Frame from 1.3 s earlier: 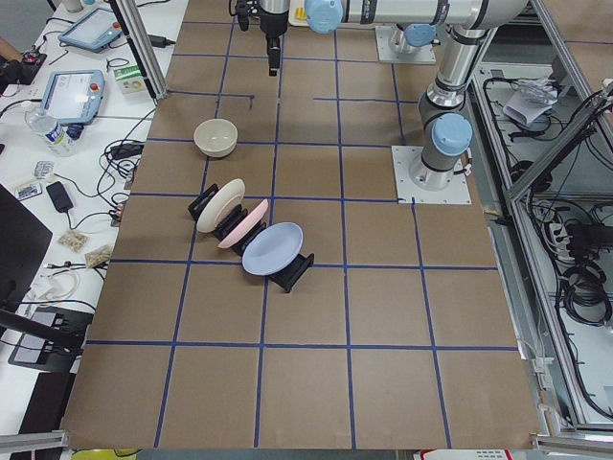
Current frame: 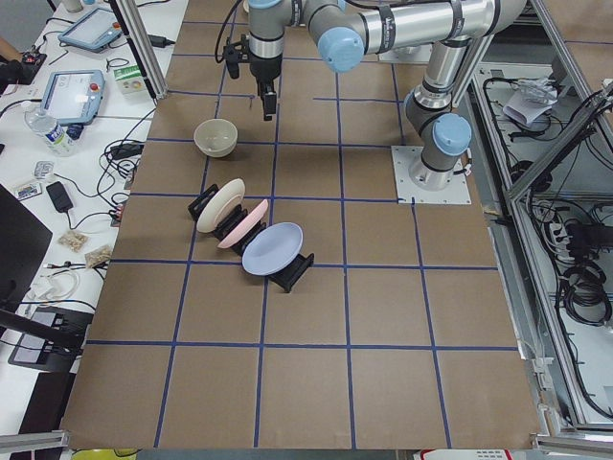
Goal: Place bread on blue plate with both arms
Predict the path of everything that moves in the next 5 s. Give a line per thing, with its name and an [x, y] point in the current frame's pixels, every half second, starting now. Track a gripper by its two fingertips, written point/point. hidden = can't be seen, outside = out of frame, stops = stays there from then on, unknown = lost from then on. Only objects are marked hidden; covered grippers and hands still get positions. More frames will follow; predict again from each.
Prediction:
blue plate: [272, 248] [272, 248] [272, 248] [272, 248] [272, 248] [272, 248] [272, 248] [272, 248] [277, 242] [281, 237] [291, 205]
yellow ridged bread: hidden hidden [310, 14] [310, 14] [310, 14] [310, 14] [311, 8] [312, 2] hidden hidden hidden
right gripper: [267, 121]/[271, 114] [278, 183]/[284, 176] [290, 245]/[296, 237] [290, 265]/[297, 256] [287, 271]/[295, 262] [288, 269]/[296, 261] [290, 268]/[296, 262] [292, 266]/[296, 262] [298, 259]/[302, 255] [304, 252]/[308, 248] [310, 220]/[314, 217]

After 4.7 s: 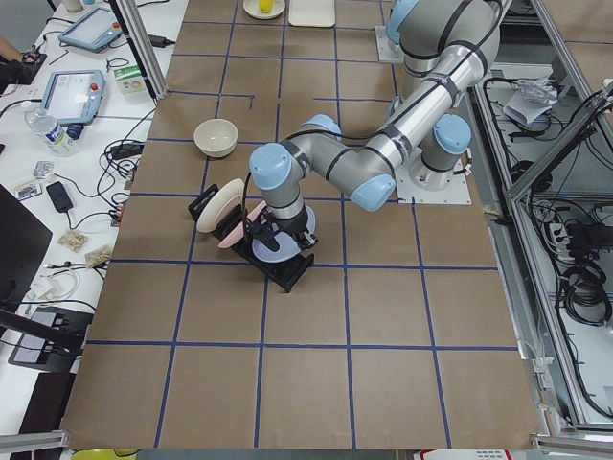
blue plate: [284, 234] [298, 179] [304, 137] [291, 121] [279, 105] [274, 98] stops
yellow ridged bread: hidden hidden hidden hidden [269, 35] [271, 48] [275, 71] [278, 90] [279, 98] stops
right gripper: [306, 248]/[310, 244] [314, 196]/[317, 192] [313, 156]/[316, 152] [296, 140]/[299, 136] [279, 123]/[281, 119] [268, 117]/[270, 113] [264, 119]/[265, 113] [267, 110]/[268, 104] [287, 79]/[288, 74] [295, 76]/[296, 71] [298, 76]/[299, 71]
left gripper: outside outside outside outside [265, 36]/[264, 31] [267, 49]/[266, 43] [271, 72]/[270, 67] [273, 91]/[273, 85] [275, 100]/[274, 93] [272, 75]/[271, 69] [270, 54]/[269, 48]

